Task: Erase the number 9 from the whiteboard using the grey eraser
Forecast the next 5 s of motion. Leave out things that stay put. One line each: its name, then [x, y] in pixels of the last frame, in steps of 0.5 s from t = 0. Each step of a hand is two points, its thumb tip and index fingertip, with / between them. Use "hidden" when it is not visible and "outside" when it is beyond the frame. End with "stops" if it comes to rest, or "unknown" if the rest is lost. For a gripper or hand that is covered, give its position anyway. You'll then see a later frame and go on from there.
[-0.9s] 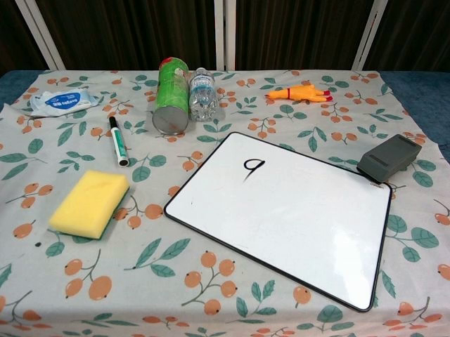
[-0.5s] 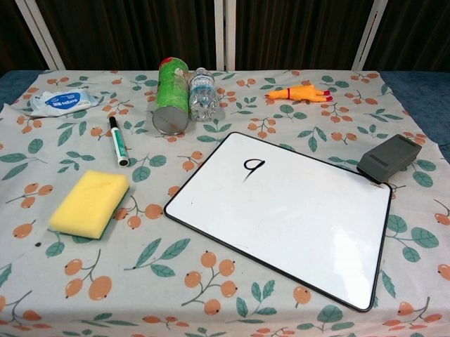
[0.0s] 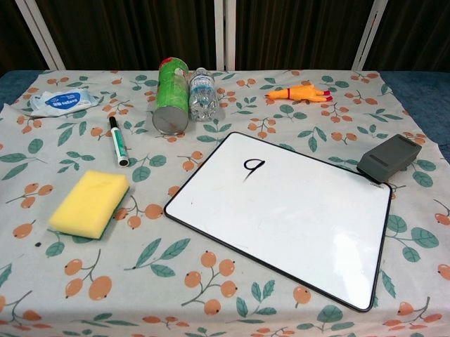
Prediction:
grey eraser: [390, 159] [390, 159] [390, 159] [390, 159] [389, 159] [390, 160] [391, 155] [330, 126] [233, 150] [236, 159] [252, 170]
robot hand: outside [449, 156]/[406, 106] [422, 166]/[375, 117] [395, 174]/[354, 135] [389, 176]/[357, 152] [389, 177]/[361, 158] [386, 173]/[361, 152] [326, 145]/[301, 121] [231, 167]/[205, 143] [235, 177]/[209, 154] [252, 187]/[224, 165]

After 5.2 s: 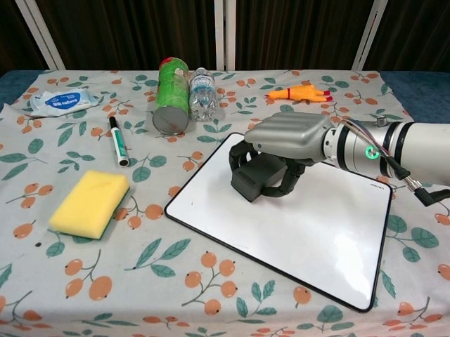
grey eraser: [262, 175] [233, 152] [237, 154] [269, 165] [275, 161] [251, 156] [245, 173] [315, 159] [414, 123] [420, 143] [421, 152]
robot hand: [262, 191]/[233, 169] [231, 168]/[208, 145] [235, 171]/[211, 148] [266, 181]/[242, 159] [273, 177]/[249, 155] [247, 172]/[226, 149] [243, 190]/[218, 167] [312, 176]/[285, 153] [407, 139]/[382, 116] [415, 165]/[381, 118] outside

